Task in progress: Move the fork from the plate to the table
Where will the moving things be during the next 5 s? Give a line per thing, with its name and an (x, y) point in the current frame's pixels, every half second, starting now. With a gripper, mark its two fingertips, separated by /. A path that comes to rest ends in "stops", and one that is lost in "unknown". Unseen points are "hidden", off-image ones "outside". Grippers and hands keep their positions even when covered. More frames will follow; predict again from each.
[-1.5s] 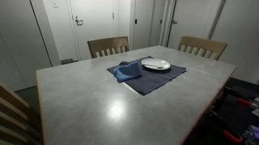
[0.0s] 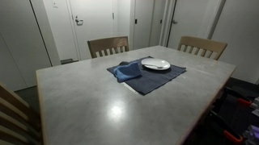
gripper: outside outside outside outside outside outside (173, 7)/(173, 8) (169, 10)/(168, 11) (167, 10)/(167, 13) (157, 24)/(163, 27) (150, 38)/(157, 42)

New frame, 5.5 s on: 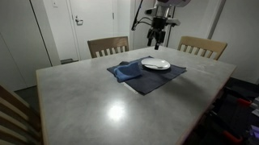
gripper: (149, 46)/(156, 50) (150, 51)/(157, 54) (148, 55)/(155, 58) (148, 57)/(155, 60) (149, 64)/(157, 67) (149, 62)/(157, 65) (150, 63)/(156, 66) (150, 64)/(155, 67) (148, 64)/(152, 68) (149, 66)/(150, 67) (149, 66)/(150, 67)

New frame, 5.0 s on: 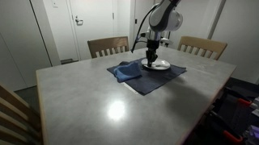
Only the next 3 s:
silver fork: (153, 65) (154, 65) (154, 65) (155, 70) (153, 74) (151, 76) (151, 77)
gripper: (149, 66)/(150, 67) (151, 67)/(151, 67) (152, 67)/(152, 67) (153, 71)/(154, 72) (150, 77)/(151, 78) (148, 78)/(149, 79) (145, 77)/(150, 80)

